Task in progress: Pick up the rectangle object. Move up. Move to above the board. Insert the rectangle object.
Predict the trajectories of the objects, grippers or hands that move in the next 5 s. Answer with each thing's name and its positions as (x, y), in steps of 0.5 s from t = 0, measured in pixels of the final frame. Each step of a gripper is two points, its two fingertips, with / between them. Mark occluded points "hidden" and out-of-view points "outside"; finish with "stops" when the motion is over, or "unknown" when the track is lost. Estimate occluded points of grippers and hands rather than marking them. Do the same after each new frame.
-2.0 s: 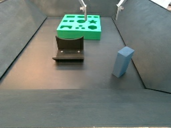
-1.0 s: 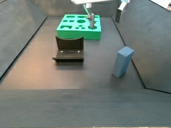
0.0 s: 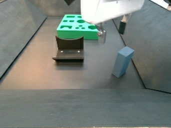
blue rectangular block: (123, 62) (123, 62) (123, 62) (123, 62) (123, 62) (124, 60) (126, 58) (130, 49) (137, 34) (143, 20) (148, 7)
gripper: (103, 42)/(120, 34) (110, 51)/(126, 41) (117, 58)/(131, 47) (116, 66)/(130, 55) (121, 63)/(127, 58) (121, 61)/(127, 57) (123, 62)/(129, 57) (126, 52)/(132, 48) (131, 40)/(138, 35) (140, 22)/(147, 18) outside

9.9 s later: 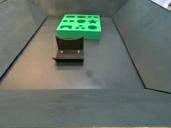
blue rectangular block: hidden hidden hidden (71, 1) (69, 1) (69, 2) (69, 3) (69, 5) (69, 7) (70, 7) (70, 9)
gripper: outside outside outside outside outside outside (66, 3)/(72, 3) (66, 4)/(72, 4) (66, 5)/(72, 5) (67, 5)/(73, 5) (67, 7)/(73, 7)

